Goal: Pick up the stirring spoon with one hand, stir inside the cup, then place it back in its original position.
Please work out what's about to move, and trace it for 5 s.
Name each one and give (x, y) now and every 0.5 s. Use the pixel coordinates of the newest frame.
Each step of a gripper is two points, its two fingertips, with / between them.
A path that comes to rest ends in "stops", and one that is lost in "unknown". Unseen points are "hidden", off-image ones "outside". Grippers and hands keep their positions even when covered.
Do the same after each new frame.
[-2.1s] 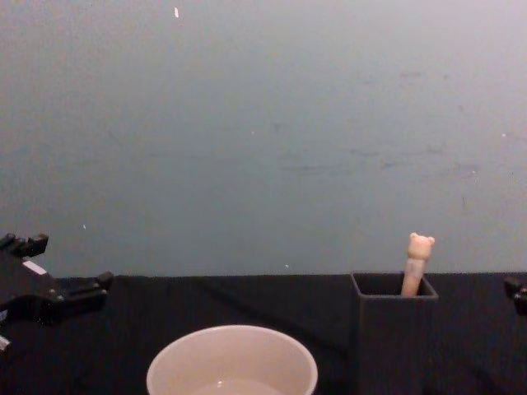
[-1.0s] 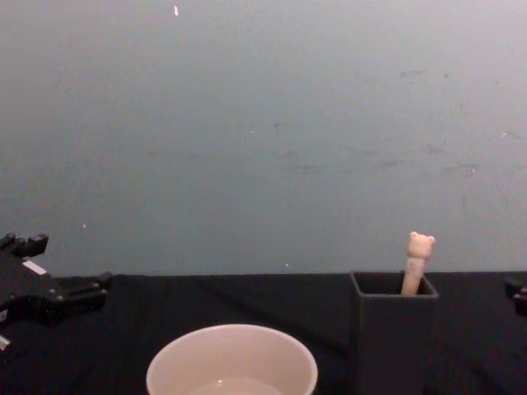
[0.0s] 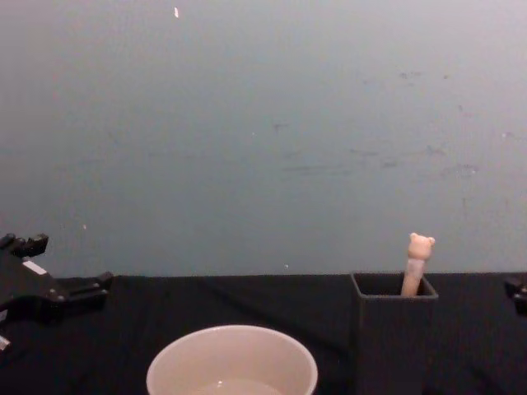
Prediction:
metal spoon with bear handle: (404, 321) (404, 321) (404, 321) (404, 321) (404, 321) (404, 321) (404, 321) (404, 321) (404, 321) (403, 291) (403, 253)
robot's right gripper: (514, 286)/outside (510, 282)/outside (476, 256)/(525, 237) (431, 253)/(468, 243) (394, 257)/(429, 246) (386, 258)/(422, 246) (388, 257)/(420, 247) (398, 254)/(412, 249) (403, 253)/(411, 251) (401, 240)/(409, 236) (403, 182)/(412, 176)

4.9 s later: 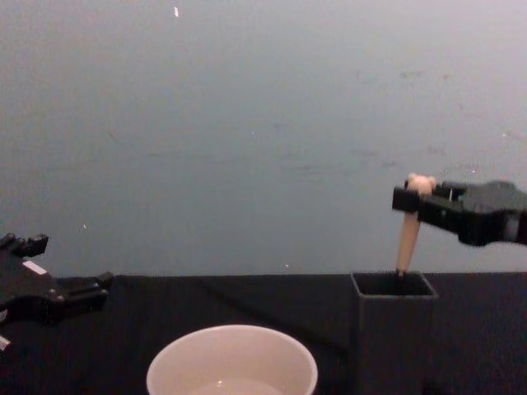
metal spoon with bear handle: (402, 267) (409, 195) (377, 158) (311, 182) (264, 243) (242, 302) (237, 327) (240, 331) (266, 328) (263, 353) (221, 357)
robot's right gripper: (401, 197)/(409, 192) (416, 121)/(425, 116) (391, 79)/(401, 74) (306, 101)/(315, 94) (256, 170)/(264, 161) (231, 232)/(239, 220) (225, 257)/(233, 245) (225, 264)/(234, 252) (252, 261)/(260, 250) (251, 280)/(259, 267) (205, 289)/(214, 275)

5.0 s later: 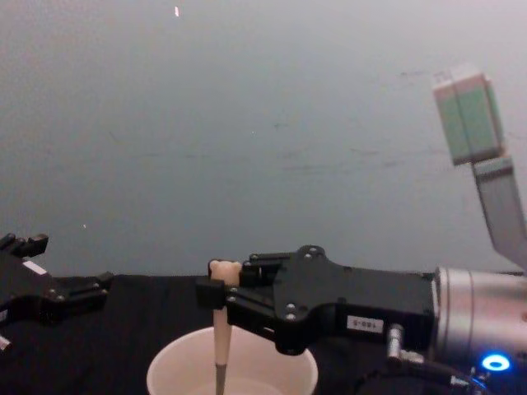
metal spoon with bear handle: (221, 357) (245, 327) (268, 326) (276, 353) (225, 353) (237, 317) (262, 314) (279, 330) (231, 348) (247, 320) (269, 330)
robot's right gripper: (205, 289)/(214, 275) (230, 261)/(239, 250) (255, 260)/(263, 249) (265, 282)/(273, 270) (212, 282)/(221, 269) (224, 251)/(233, 240) (248, 247)/(257, 236) (268, 258)/(276, 247) (218, 275)/(227, 262) (232, 255)/(241, 244) (261, 254)/(270, 244)

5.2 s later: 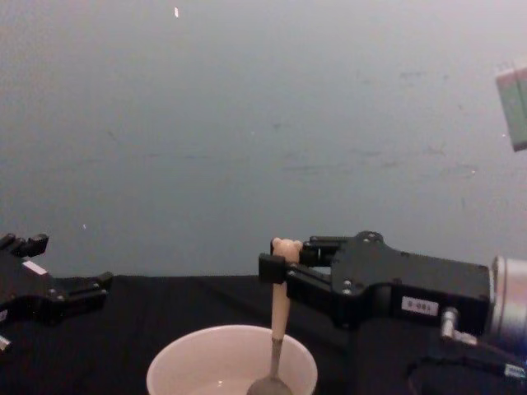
metal spoon with bear handle: (278, 334) (237, 354) (234, 324) (244, 290) (254, 259) (299, 162) (371, 142) (402, 176) (402, 228) (399, 276) (397, 316)
robot's right gripper: (267, 263)/(275, 252) (224, 293)/(233, 280) (216, 252)/(226, 242) (234, 241)/(243, 232) (246, 190)/(256, 182) (297, 89)/(307, 83) (379, 56)/(388, 50) (404, 106)/(413, 99) (397, 159)/(406, 153) (390, 221)/(400, 215) (386, 252)/(396, 246)

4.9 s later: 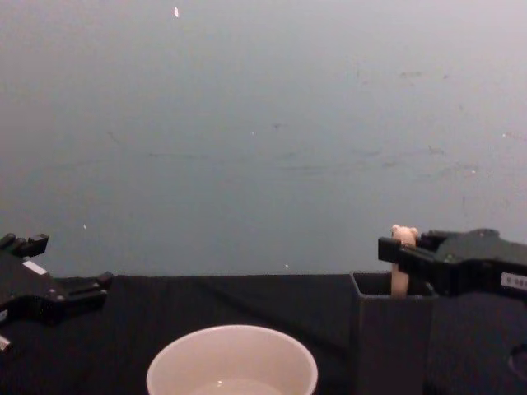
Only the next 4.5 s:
robot's right gripper: (387, 247)/(397, 241) (385, 257)/(396, 251) (379, 260)/(398, 249) (367, 265)/(408, 242) (381, 193)/(430, 171) (450, 221)/(509, 207) (444, 259)/(502, 243) (445, 255)/(503, 239) stops

